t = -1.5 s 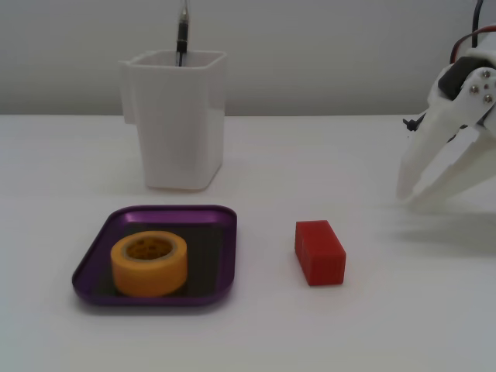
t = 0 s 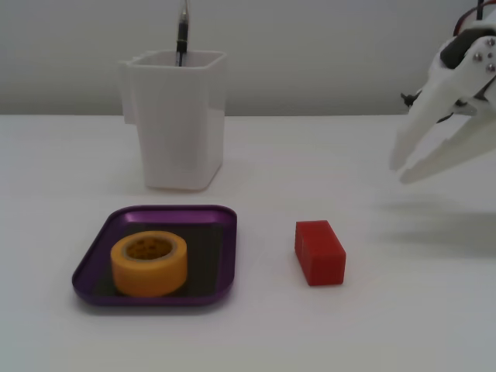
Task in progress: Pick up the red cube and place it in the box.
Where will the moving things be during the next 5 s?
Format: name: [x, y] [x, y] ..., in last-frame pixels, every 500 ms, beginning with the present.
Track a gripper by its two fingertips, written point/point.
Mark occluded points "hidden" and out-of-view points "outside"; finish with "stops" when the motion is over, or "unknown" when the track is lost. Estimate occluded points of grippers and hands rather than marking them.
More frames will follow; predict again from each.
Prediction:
red block: [319, 252] [319, 252] [319, 252] [321, 246] [328, 235] [336, 223] [241, 139] [179, 202] [182, 196] [188, 200] [173, 213]
gripper: [399, 169]/[399, 168] [377, 134]/[361, 123] [353, 204]/[310, 196] [356, 266]/[313, 263] [358, 271]/[338, 270] [341, 241]/[329, 239] [243, 164]/[232, 157] [185, 218]/[174, 213] [189, 210]/[179, 205] [197, 217]/[187, 213] [218, 214]/[184, 202]

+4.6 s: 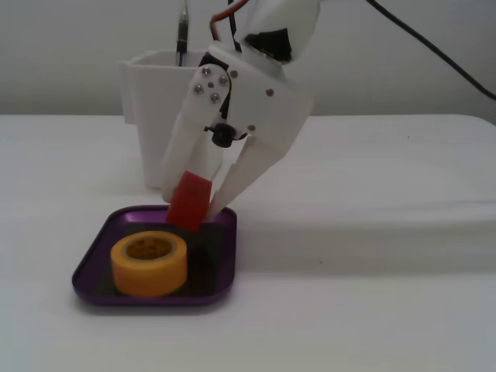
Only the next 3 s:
red block: [190, 202] [168, 216] [160, 222] stops
gripper: [197, 217]/[186, 212] [217, 194]/[182, 182] outside [417, 41]/[388, 11] [422, 184]/[395, 163] [433, 221]/[405, 204] [436, 218]/[435, 218]

